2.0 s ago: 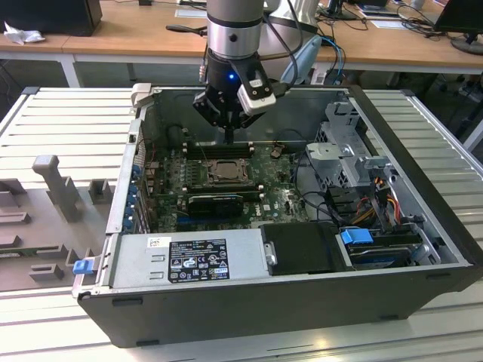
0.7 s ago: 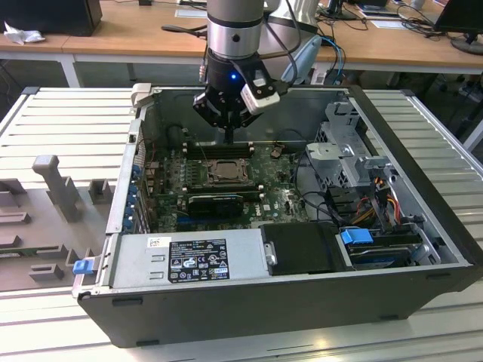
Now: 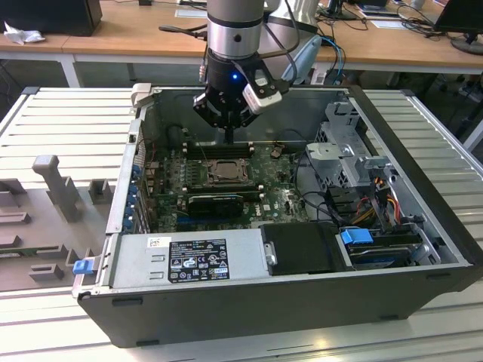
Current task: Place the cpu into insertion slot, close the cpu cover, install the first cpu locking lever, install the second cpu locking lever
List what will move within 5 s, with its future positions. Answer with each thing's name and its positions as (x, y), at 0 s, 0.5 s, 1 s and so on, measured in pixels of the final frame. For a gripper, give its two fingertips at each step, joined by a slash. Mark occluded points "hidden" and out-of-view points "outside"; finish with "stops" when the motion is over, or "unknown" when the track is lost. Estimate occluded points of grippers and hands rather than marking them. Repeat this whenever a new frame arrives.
gripper: (228, 143)/(228, 143) (228, 143)/(228, 143) (228, 143)/(227, 143) (223, 143)/(223, 143) (220, 143)/(219, 143) (218, 143)/(218, 143) (217, 144)/(217, 144) (215, 144)/(214, 144) (213, 144)/(212, 144) (211, 144)/(210, 144) (208, 144)/(207, 144)

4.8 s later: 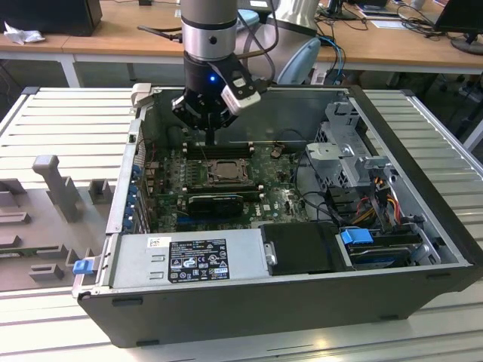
metal CPU locking lever: (201, 148) (201, 148) (201, 148) (201, 148) (201, 148) (202, 147) (204, 147) (205, 147) (206, 146) (208, 146) (214, 149)
gripper: (209, 144)/(209, 144) (204, 145)/(204, 145) (195, 146)/(194, 146) (190, 145)/(190, 145) (191, 142)/(190, 142) (193, 142)/(192, 142) (196, 142)/(196, 142) (198, 142)/(198, 142) (201, 142)/(201, 142) (204, 142)/(203, 142) (205, 142)/(205, 142)

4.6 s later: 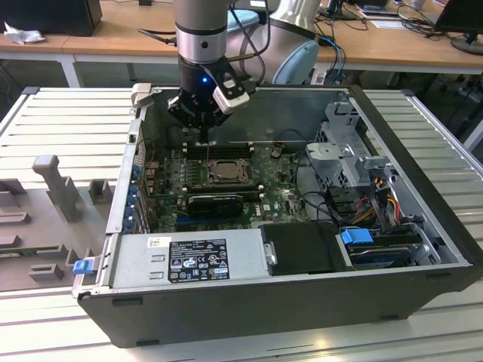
metal CPU locking lever: (208, 146) (215, 149) (221, 152) stops
gripper: (204, 142)/(204, 142) (206, 142)/(205, 142) (207, 142)/(206, 142) (208, 142)/(207, 142) (209, 142)/(209, 142) (210, 142)/(210, 142) (211, 143)/(211, 143) (213, 143)/(212, 143) (214, 143)/(214, 143) stops

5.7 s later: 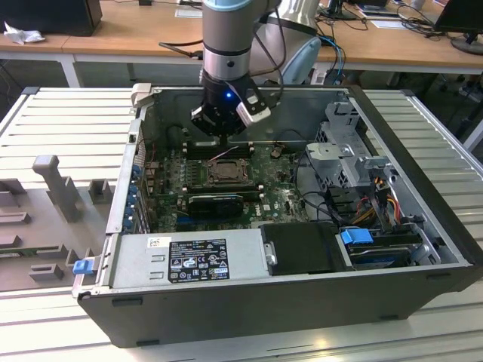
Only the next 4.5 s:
gripper: (223, 148)/(223, 148) (227, 149)/(227, 149) (229, 151)/(229, 151) (229, 152)/(229, 152) (229, 152)/(229, 152) (229, 152)/(229, 152) (231, 153)/(231, 153) (232, 154)/(232, 154) stops

